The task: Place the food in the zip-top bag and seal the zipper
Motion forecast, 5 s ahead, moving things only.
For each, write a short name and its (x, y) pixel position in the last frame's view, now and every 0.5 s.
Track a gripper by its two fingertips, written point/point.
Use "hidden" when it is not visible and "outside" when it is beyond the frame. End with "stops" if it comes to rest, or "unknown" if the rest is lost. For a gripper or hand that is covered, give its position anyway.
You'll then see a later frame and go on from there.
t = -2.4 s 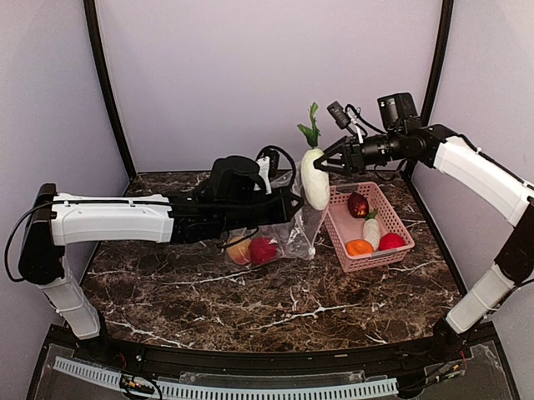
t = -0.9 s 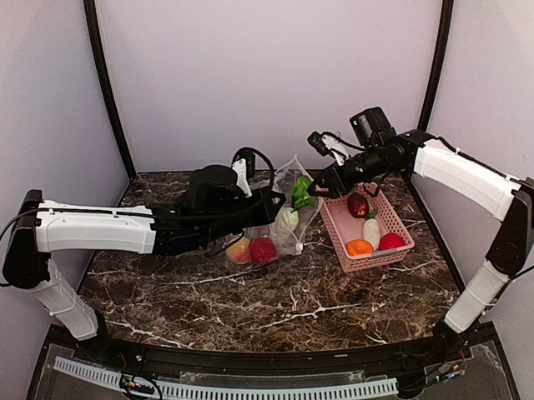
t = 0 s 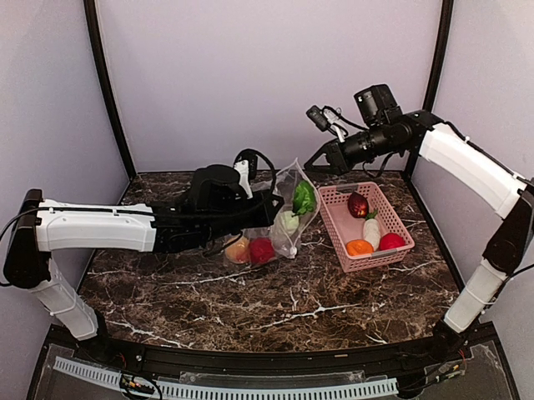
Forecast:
clear zip-top bag: (274, 217) (248, 189) (221, 178) (250, 233) (249, 231) (249, 230) (249, 230) (249, 230) (250, 229) (252, 228) (254, 227)
white radish with green leaves: (294, 212) (257, 203) (212, 203) (239, 240) stops
dark red apple: (358, 205) (358, 205) (358, 205) (358, 205) (355, 206) (354, 206) (353, 207) (357, 187) (325, 176) (299, 194) (290, 203)
yellow peach: (238, 250) (245, 242) (195, 229) (212, 258) (211, 258) (211, 258) (211, 258) (211, 258) (211, 258) (212, 258) (216, 258)
bright red apple: (261, 250) (255, 229) (211, 222) (236, 260) (235, 259) (235, 259) (235, 259) (235, 259) (237, 258) (238, 258) (242, 257)
robot's left gripper: (281, 200)/(281, 200) (235, 155)/(235, 155) (230, 153)/(230, 153) (266, 214)/(266, 214) (263, 212)/(263, 212) (261, 212)/(261, 212) (262, 212)/(262, 212) (263, 211)/(263, 211) (266, 208)/(266, 208) (269, 204)/(269, 204) (271, 199)/(271, 199)
robot's right gripper: (305, 168)/(307, 167) (337, 130)/(346, 126) (354, 171)/(364, 170) (354, 194)/(366, 191) (353, 205)/(367, 201) (350, 205)/(364, 202) (349, 206)/(361, 203) (356, 190)/(368, 187) (335, 175)/(341, 170) (303, 195)/(306, 188) (293, 207)/(298, 200)

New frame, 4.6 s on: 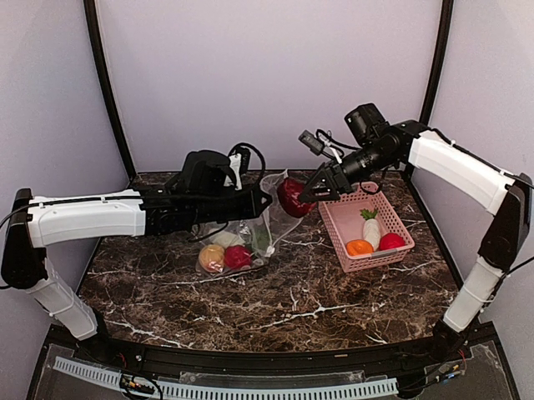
clear zip-top bag: (252, 227) (254, 227) (255, 227) (250, 227) (242, 229) (245, 234) (245, 237) stops
white radish with green leaves: (236, 239) (239, 239) (236, 243) (231, 243) (229, 244) (230, 247) (230, 248) stops
dark red apple: (295, 198) (290, 204) (261, 231) (255, 239) (250, 232) (255, 239) (256, 242) (256, 242) (259, 244) stops
orange: (360, 248) (360, 248) (360, 248) (360, 248) (360, 248) (360, 248) (360, 248) (360, 248) (360, 248) (361, 239) (357, 223)
robot's left gripper: (270, 200)/(270, 200) (272, 198)/(272, 198) (273, 197)/(273, 197) (259, 197)/(259, 197) (236, 208)/(236, 208) (244, 212)/(244, 212) (241, 219)/(241, 219) (242, 218)/(242, 218) (244, 221)/(244, 221) (245, 221)/(245, 221) (249, 220)/(249, 220)
robot's right gripper: (301, 199)/(303, 192) (292, 204)/(298, 198) (283, 197)/(294, 190) (319, 190)/(332, 172) (354, 212)/(369, 195) (354, 238)/(365, 224) (355, 247)/(364, 236) (353, 253)/(363, 242) (354, 251)/(363, 242) (355, 243)/(365, 233) (352, 223)/(361, 214)

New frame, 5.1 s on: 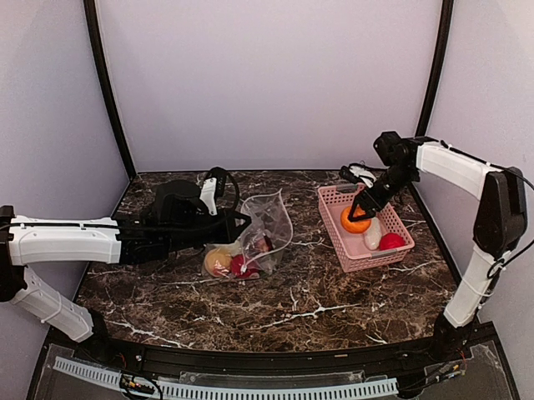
clear zip-top bag: (249, 238) (252, 238) (252, 237) (252, 236) (250, 238) (250, 237) (260, 209) (264, 204) (259, 223) (256, 235) (255, 237)
dark red apple: (259, 245) (260, 246) (259, 246) (256, 246) (251, 247) (248, 246) (257, 224) (256, 219) (244, 231) (237, 240) (236, 242)
orange: (355, 219) (316, 203) (289, 204) (280, 215) (272, 227) (267, 236) (272, 231) (273, 235) (269, 248) (267, 257) (267, 259)
yellow peach: (218, 262) (218, 262) (218, 263) (216, 265) (212, 267) (212, 267) (245, 247) (252, 241) (230, 252) (217, 259) (216, 259)
bright red apple: (243, 266) (244, 266) (243, 266) (241, 265) (238, 267) (237, 268) (257, 250) (262, 247) (249, 259) (241, 267) (240, 267)
robot's left gripper: (249, 220)/(249, 220) (254, 219)/(254, 219) (256, 216)/(256, 216) (256, 215)/(256, 215) (257, 215)/(257, 215) (257, 214)/(257, 214) (248, 181)/(248, 181) (236, 163)/(236, 163) (261, 203)/(261, 203) (265, 208)/(265, 208) (263, 214)/(263, 214)
robot's right gripper: (350, 219)/(359, 210) (314, 193)/(317, 181) (281, 217)/(283, 206) (275, 215)/(283, 203) (271, 211)/(283, 194) (286, 211)/(289, 208) (287, 155)/(288, 155) (279, 159)/(285, 152) (329, 164)/(344, 151) (363, 188)/(378, 183) (365, 216)/(379, 212)

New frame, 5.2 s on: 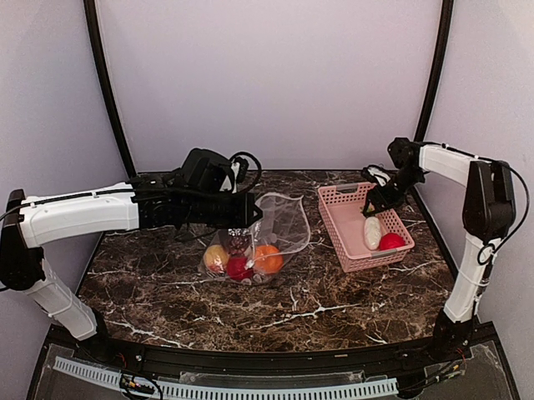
clear zip-top bag: (255, 238) (260, 237) (261, 233) (261, 233) (261, 233) (261, 233) (262, 232) (258, 227) (255, 223) (262, 220) (269, 215)
white radish with green leaves: (371, 231) (367, 232) (360, 235) (360, 235) (361, 234) (359, 223) (353, 188) (340, 154) (315, 146) (292, 157) (283, 167)
dark red apple: (236, 242) (239, 241) (239, 238) (239, 238) (239, 238) (239, 238) (238, 238) (234, 235) (229, 234) (236, 233) (249, 232)
orange: (267, 259) (269, 257) (269, 253) (269, 252) (269, 252) (269, 252) (269, 251) (267, 243) (263, 237) (271, 231) (278, 222)
yellow peach: (216, 259) (218, 258) (219, 258) (219, 258) (219, 258) (219, 258) (219, 259) (220, 259) (219, 260) (229, 259) (249, 259)
bright red apple: (239, 267) (242, 267) (244, 266) (244, 266) (244, 266) (244, 266) (244, 265) (246, 261) (245, 258) (254, 255) (273, 249)
robot's left gripper: (261, 215)/(261, 215) (275, 216)/(275, 216) (281, 208)/(281, 208) (284, 208)/(284, 208) (284, 209)/(284, 209) (284, 210)/(284, 210) (286, 203)/(286, 203) (274, 196)/(274, 196) (262, 187)/(262, 187) (270, 180)/(270, 180) (271, 166)/(271, 166)
robot's right gripper: (365, 214)/(379, 210) (367, 225)/(381, 220) (347, 231)/(361, 224) (347, 226)/(361, 219) (351, 235)/(364, 229) (353, 228)/(363, 224) (349, 186)/(357, 183) (338, 149)/(341, 149) (314, 143)/(315, 144) (285, 155)/(287, 155) (278, 167)/(282, 164)

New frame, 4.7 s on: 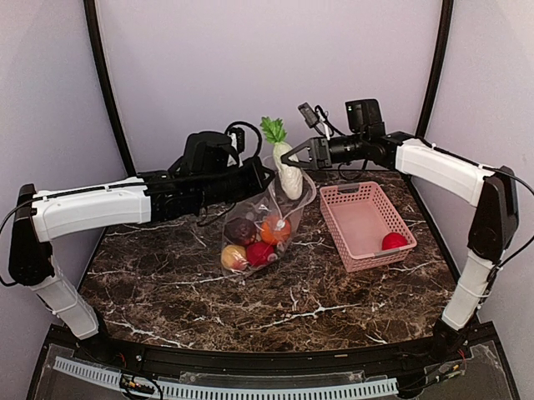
clear zip-top bag: (266, 218) (270, 214) (266, 211) (266, 212) (268, 215) (269, 216) (269, 184) (274, 179) (284, 202) (278, 206) (268, 213)
white radish with green leaves: (285, 162) (281, 170) (272, 206) (272, 215) (274, 218) (273, 218) (275, 192) (282, 191) (292, 216) (280, 226) (268, 234)
dark red apple: (240, 232) (252, 233) (246, 233) (245, 233) (248, 233) (249, 231) (258, 201) (270, 190) (284, 199) (281, 207) (273, 214)
orange: (275, 229) (278, 218) (254, 218) (251, 219) (253, 222) (253, 222) (266, 184) (285, 176) (306, 200) (304, 217) (297, 228)
yellow peach: (234, 258) (255, 260) (252, 260) (253, 260) (253, 260) (252, 259) (259, 227) (266, 211) (273, 215) (266, 222) (257, 227)
bright red apple: (259, 253) (279, 247) (276, 247) (278, 247) (279, 249) (279, 250) (278, 222) (276, 213) (273, 225) (263, 231) (253, 238)
robot's left gripper: (272, 174)/(272, 174) (266, 166)/(266, 166) (253, 172)/(253, 172) (249, 179)/(249, 179) (255, 187)/(255, 187) (251, 188)/(251, 188) (255, 134)/(255, 134) (251, 190)/(251, 190) (270, 195)/(270, 195) (274, 168)/(274, 168) (261, 180)/(261, 180)
robot's right gripper: (282, 160)/(285, 159) (277, 169)/(282, 165) (283, 165)/(291, 158) (292, 175)/(296, 173) (294, 163)/(302, 158) (300, 180)/(301, 179) (292, 130)/(293, 130) (288, 161)/(290, 161) (345, 139)/(352, 137) (379, 189)/(388, 182) (394, 231)/(403, 220)

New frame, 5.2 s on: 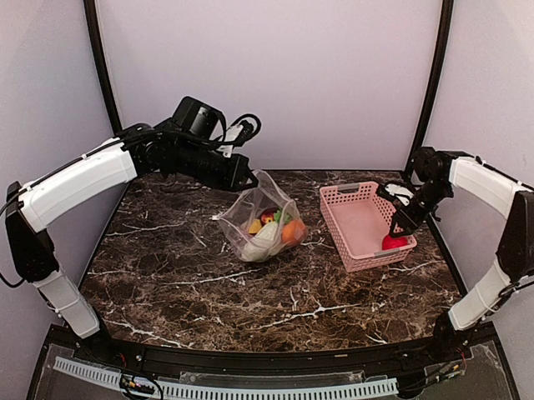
clear zip-top bag: (263, 218) (263, 221) (268, 222) (265, 224) (262, 225) (261, 226) (261, 228) (267, 225) (277, 219) stops
white radish with green leaves: (264, 238) (265, 241) (268, 243) (269, 245) (269, 247) (269, 247) (269, 248) (271, 247) (277, 242) (281, 238) (284, 236)
dark red apple: (270, 217) (271, 220) (273, 222) (272, 225) (270, 228) (269, 228) (269, 231) (273, 227) (280, 220) stops
orange: (293, 233) (294, 235) (296, 236) (296, 237) (296, 238) (295, 238) (296, 238) (298, 236) (301, 233) (300, 225) (299, 219)
red tomato: (395, 243) (394, 244) (391, 244) (382, 246) (375, 247) (374, 247) (372, 239) (354, 210) (323, 167) (302, 178) (287, 194)
bright red apple: (248, 242) (249, 245) (251, 246) (251, 247) (250, 248) (250, 248) (249, 249) (252, 249) (257, 246) (260, 246) (264, 247)
robot's left gripper: (257, 184)/(257, 184) (261, 190)/(261, 190) (268, 194)/(268, 194) (266, 193)/(266, 193) (249, 192)/(249, 192) (250, 194)/(250, 194) (248, 199)/(248, 199) (251, 196)/(251, 196) (274, 186)/(274, 186) (278, 182)/(278, 182) (274, 184)/(274, 184)
robot's right gripper: (392, 235)/(400, 226) (390, 241)/(400, 231) (386, 241)/(395, 233) (374, 227)/(383, 218) (374, 241)/(386, 231) (371, 252)/(385, 243) (370, 247)/(382, 240) (363, 210)/(374, 202) (330, 174)/(329, 162) (294, 206)/(293, 187) (291, 207)/(298, 185)

